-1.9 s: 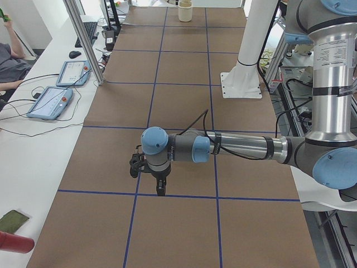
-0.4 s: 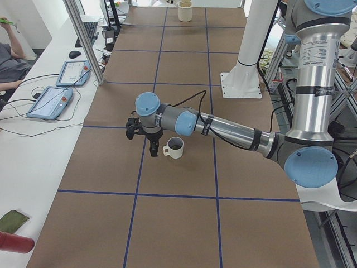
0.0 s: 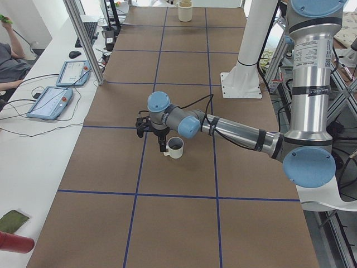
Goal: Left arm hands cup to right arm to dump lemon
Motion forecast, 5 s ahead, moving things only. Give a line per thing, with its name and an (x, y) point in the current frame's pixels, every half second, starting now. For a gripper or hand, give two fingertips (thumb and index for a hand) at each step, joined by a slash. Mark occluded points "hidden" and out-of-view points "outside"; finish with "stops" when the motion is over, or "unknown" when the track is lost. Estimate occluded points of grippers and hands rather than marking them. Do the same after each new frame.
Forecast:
white mug: (175, 148) (175, 148) (175, 148) (175, 148) (172, 144) (166, 133) (158, 120) (148, 104) (141, 96) (142, 84) (146, 72)
robot's left gripper: (163, 150)/(161, 134) (171, 154)/(169, 139) (176, 156)/(175, 142) (179, 159)/(177, 145) (178, 156)/(178, 151) (176, 144)/(176, 144) (162, 123)/(161, 122) (149, 100)/(149, 100) (140, 89)/(140, 89) (141, 78)/(141, 78) (150, 69)/(150, 69)
robot's right gripper: (172, 5)/(173, 2) (172, 5)/(172, 1) (172, 5)/(172, 1) (172, 5)/(172, 1) (172, 5)/(172, 1) (168, 3)/outside (164, 5)/(162, 1) (155, 16)/(152, 12) (154, 33)/(149, 28) (166, 53)/(159, 47) (170, 60)/(162, 53)

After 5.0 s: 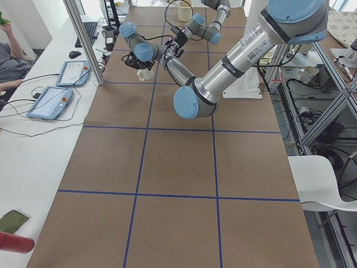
white mug: (146, 73) (153, 68) (160, 64) (162, 63) (164, 62) (166, 61) (167, 61) (166, 61) (164, 58) (159, 47) (154, 37)
robot's left gripper: (150, 70)/(149, 70) (158, 62)/(158, 62) (164, 61)/(164, 61) (167, 60)/(167, 60) (170, 59)/(170, 59) (172, 58)/(172, 58) (173, 58)/(172, 58) (171, 58)/(171, 58) (170, 57)/(164, 54) (161, 58)/(150, 52) (148, 63)/(138, 55)
robot's right gripper: (170, 60)/(162, 53) (170, 62)/(162, 54) (170, 63)/(163, 55) (170, 64)/(163, 56) (170, 63)/(163, 56) (170, 64)/(163, 56) (170, 64)/(163, 56) (170, 64)/(164, 57) (170, 64)/(164, 58) (167, 61)/(162, 55) (156, 47)/(154, 42)

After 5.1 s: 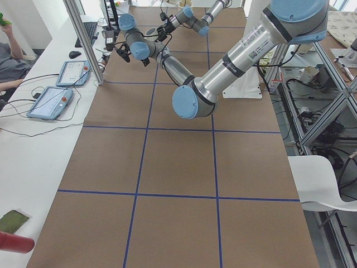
white mug: (152, 34) (154, 15) (164, 8) (174, 2) (179, 1) (181, 1) (183, 1) hidden hidden hidden hidden
robot's left gripper: (146, 65)/(136, 57) (140, 72)/(131, 62) (139, 72)/(130, 62) (139, 70)/(130, 60) stops
robot's right gripper: (154, 43)/(153, 38) (157, 21)/(156, 18) (167, 11)/(168, 11) (176, 2)/(177, 3) (184, 1)/(184, 3) (186, 0)/(187, 4) outside/(187, 1) outside/(186, 0) outside outside outside

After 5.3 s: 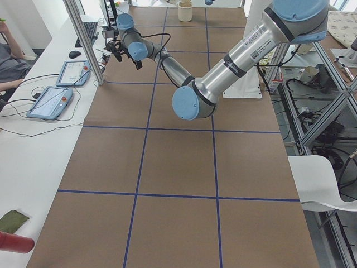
human hand: (3, 22)/(1, 20) (3, 24)/(1, 22) (4, 25)/(1, 24) (4, 25)/(1, 23) (4, 25)/(1, 23) (6, 28)/(2, 26) stops

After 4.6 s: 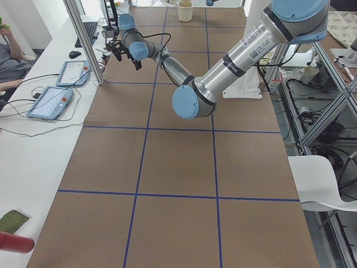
robot's left gripper: (137, 70)/(130, 59) (137, 71)/(130, 60) (137, 72)/(130, 61) (138, 75)/(131, 64) (138, 75)/(131, 64) (143, 72)/(137, 61) (149, 68)/(143, 57) (158, 57)/(153, 46) (162, 55)/(158, 43) stops
robot's right gripper: outside outside outside outside (141, 8)/(140, 1) (148, 30)/(146, 21) (155, 45)/(152, 36) (157, 48)/(154, 38) (159, 50)/(156, 41) (162, 53)/(159, 43) (162, 53)/(159, 43)

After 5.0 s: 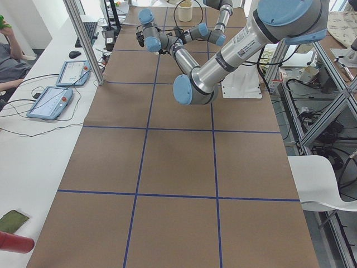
white mug: hidden hidden hidden hidden hidden hidden hidden hidden (123, 57) (125, 76) (128, 102)
robot's left gripper: (162, 53)/(158, 42) (164, 53)/(161, 43) (164, 53)/(163, 46) (164, 52)/(163, 48) (164, 51)/(163, 49) (164, 50)/(163, 49) (159, 49)/(158, 49) (144, 48)/(144, 48) (125, 62)/(125, 61) (100, 77)/(100, 77) (102, 108)/(102, 107)
robot's right gripper: (162, 53)/(159, 43) (162, 53)/(159, 43) (162, 53)/(159, 43) (162, 53)/(159, 43) (162, 53)/(159, 43) (163, 54)/(160, 42) (163, 54)/(160, 43) (163, 54)/(160, 43) (156, 50)/(153, 39) (147, 38)/(143, 28) (147, 23)/(143, 16)

